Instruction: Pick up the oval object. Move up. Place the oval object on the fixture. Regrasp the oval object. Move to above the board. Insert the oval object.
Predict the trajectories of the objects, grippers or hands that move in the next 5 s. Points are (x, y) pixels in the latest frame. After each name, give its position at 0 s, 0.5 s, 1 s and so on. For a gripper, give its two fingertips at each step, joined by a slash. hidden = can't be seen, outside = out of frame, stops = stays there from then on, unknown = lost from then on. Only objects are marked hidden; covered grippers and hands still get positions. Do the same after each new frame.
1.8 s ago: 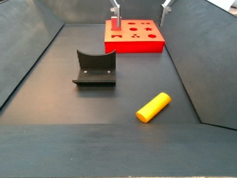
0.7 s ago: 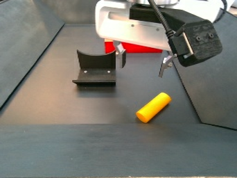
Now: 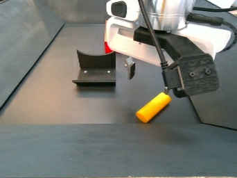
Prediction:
yellow oval peg: (154, 107) (154, 107) (154, 107) (154, 107) (154, 107) (153, 107) (152, 106) (151, 104) (151, 100) (152, 92) (154, 84)
gripper: (133, 78)/(164, 90) (135, 88)/(166, 103) (135, 92)/(164, 107) (142, 95)/(170, 109) (144, 96)/(172, 110) (146, 98)/(174, 111) (152, 100)/(165, 106) (151, 96)/(163, 102) (150, 93)/(162, 100) (152, 84)/(165, 91) (153, 76)/(167, 82)

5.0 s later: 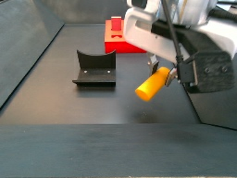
yellow oval peg: (154, 84) (157, 69) (157, 55) (143, 46) (128, 37) (115, 28) (104, 22) (97, 22) (96, 27) (97, 49) (96, 59)
gripper: (153, 76)/(167, 82) (155, 64)/(170, 71) (159, 49)/(176, 56) (145, 37)/(160, 41) (122, 31)/(136, 33) (108, 25)/(122, 26) (98, 18)/(112, 19) (90, 16)/(104, 16) (88, 19)/(103, 19) (90, 40)/(102, 40) (89, 58)/(101, 58)

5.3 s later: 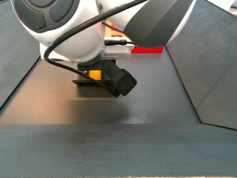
gripper: (89, 59)/(101, 58) (80, 50)/(107, 50) (76, 30)/(106, 30) (76, 6)/(107, 5) (77, 6)/(108, 3) (77, 8)/(108, 4) (77, 8)/(109, 5) (77, 6)/(110, 4) (77, 4)/(110, 3) (79, 14)/(111, 11) (83, 37)/(112, 35)

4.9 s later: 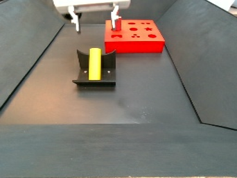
yellow oval peg: (95, 65) (95, 65) (95, 65) (95, 63) (90, 45) (86, 21) (81, 1) hidden hidden hidden hidden
gripper: (82, 33)/(112, 30) (84, 50)/(112, 48) (84, 60)/(110, 58) (91, 59)/(103, 58) (84, 40)/(96, 39) (79, 16)/(92, 14) outside outside outside outside outside

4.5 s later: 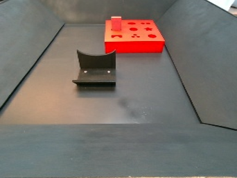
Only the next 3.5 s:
yellow oval peg: hidden hidden hidden hidden (131, 4) (132, 8) (133, 11) (133, 13)
gripper: outside outside outside outside outside (128, 3)/(137, 4) (128, 7)/(137, 7) (128, 12)/(137, 12)

